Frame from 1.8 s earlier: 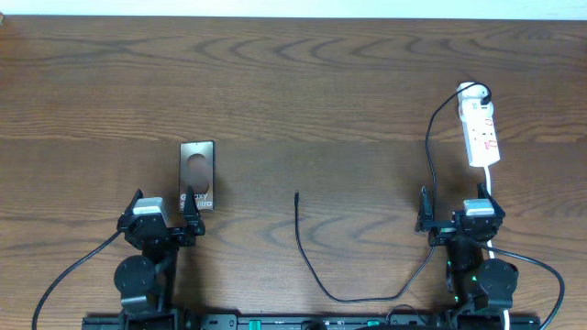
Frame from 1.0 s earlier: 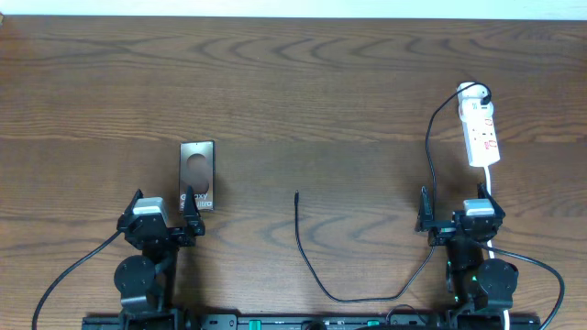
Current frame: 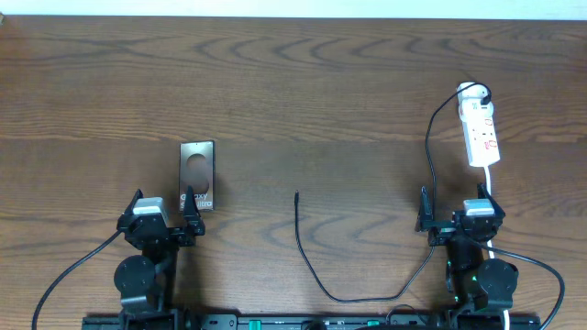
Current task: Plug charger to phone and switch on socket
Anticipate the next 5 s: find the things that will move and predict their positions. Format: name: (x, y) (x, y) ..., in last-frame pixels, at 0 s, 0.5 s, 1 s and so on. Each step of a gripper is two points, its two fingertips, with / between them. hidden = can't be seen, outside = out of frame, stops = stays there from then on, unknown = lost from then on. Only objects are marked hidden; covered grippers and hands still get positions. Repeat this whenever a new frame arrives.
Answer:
robot's left gripper: (146, 191)/(190, 189) (146, 191)/(190, 189) (146, 191)/(190, 189) (146, 192)/(191, 189) (136, 170)/(183, 167) (140, 153)/(185, 149) (148, 159)/(190, 155) (158, 155)/(186, 153) (169, 162)/(212, 159) (176, 175)/(217, 173) (172, 176)/(214, 174)

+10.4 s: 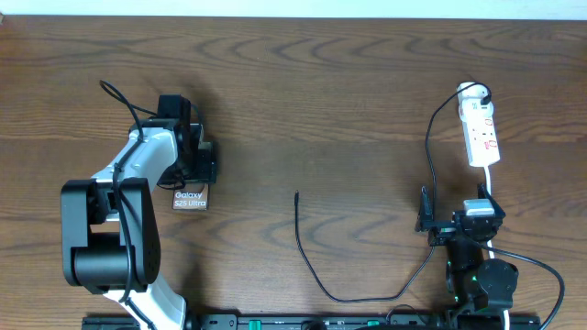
Galaxy S25 Ultra phone: (193, 175) (193, 175) (193, 175) (193, 175) (193, 175) (193, 175) (197, 175) (212, 174) (241, 158) (263, 141) (265, 142)
robot's left gripper: (181, 179)/(211, 178) (182, 179)/(211, 178) (182, 179)/(211, 178) (182, 179)/(211, 178) (182, 179)/(211, 178) (182, 179)/(211, 178) (183, 177)/(212, 176) (203, 180)/(229, 176) (234, 163)/(254, 151) (261, 152)/(267, 126) (268, 156)/(268, 122)

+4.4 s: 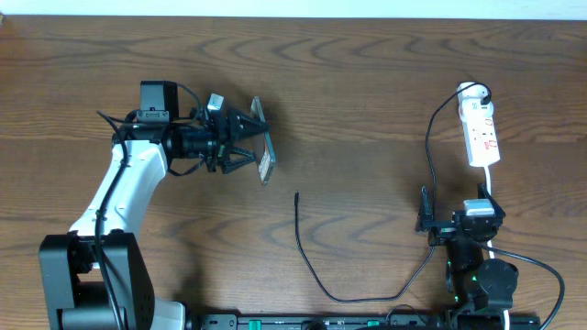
Galaxy S25 Ultra phone: (262, 141) (265, 142) (268, 142) (269, 142) (264, 140) (257, 141) (251, 142) (248, 141) (242, 139) (234, 141) (228, 148)
robot's left gripper: (258, 151)/(267, 128) (267, 156)/(268, 122) (269, 157)/(269, 121) (269, 156)/(268, 120) (261, 150)/(266, 122) (248, 155)/(259, 131) (244, 153)/(257, 130) (242, 151)/(255, 128) (237, 151)/(250, 126) (232, 152)/(241, 124) (226, 162)/(234, 132)
robot's right gripper: (425, 188)/(477, 185) (425, 188)/(477, 185) (425, 188)/(477, 185) (425, 188)/(477, 185) (425, 188)/(477, 185) (428, 186)/(481, 183) (413, 183)/(460, 175) (378, 141)/(403, 129) (314, 148)/(318, 128) (310, 134)/(321, 140) (293, 150)/(308, 157)

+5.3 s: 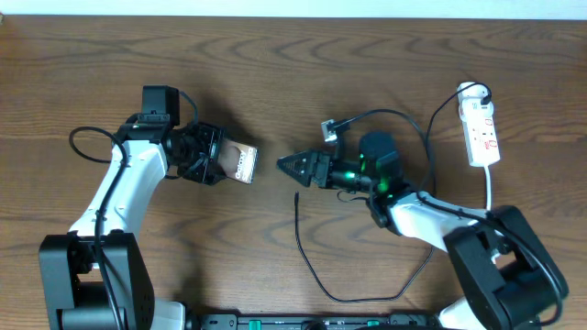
Galaxy S25 Ultra phone: (226, 156) (243, 164) (247, 166) (251, 168) (257, 170) (261, 172) (264, 173) (266, 173) (268, 172) (272, 169) (276, 165)
robot's left gripper: (224, 171)/(231, 141) (239, 178)/(248, 149) (243, 180)/(252, 151) (252, 183)/(262, 154) (256, 185)/(267, 156) (258, 186)/(269, 157) (261, 186)/(273, 157) (264, 185)/(276, 157) (264, 185)/(276, 157) (263, 187)/(276, 156) (261, 185)/(277, 147)
robot's right gripper: (278, 164)/(293, 166) (265, 173)/(281, 173) (259, 177)/(274, 177) (256, 177)/(269, 179) (261, 176)/(270, 178) (263, 175)/(271, 177) (263, 175)/(271, 177) (266, 175)/(270, 176) (267, 175)/(269, 176) (268, 176)/(269, 176) (275, 169)/(275, 169)

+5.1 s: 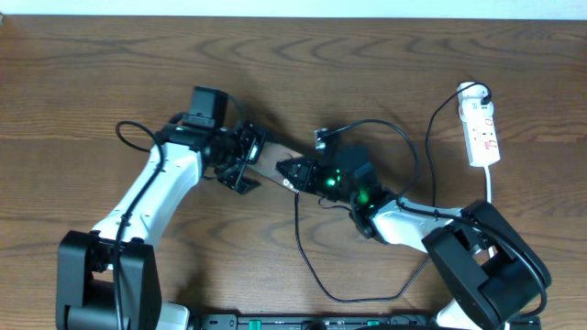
Galaxy S25 Ultra phone: (277, 164) (295, 134) (301, 115) (280, 114) (276, 114) (280, 112) (276, 113) (272, 116) stops
robot's left gripper: (260, 177)/(276, 140) (246, 137)/(256, 103) (234, 113)/(240, 82) (238, 110)/(245, 80) (248, 95)/(255, 67) (262, 98)/(271, 70) (263, 96)/(273, 72) (266, 93)/(275, 75) (268, 89)/(273, 79) (269, 87)/(271, 81) (269, 87)/(271, 84)
robot's right gripper: (280, 164)/(280, 164) (301, 134)/(301, 135) (307, 116)/(307, 116) (280, 122)/(280, 122) (287, 114)/(286, 114) (283, 116)/(283, 117) (281, 118)/(280, 118) (275, 121)/(275, 122) stops

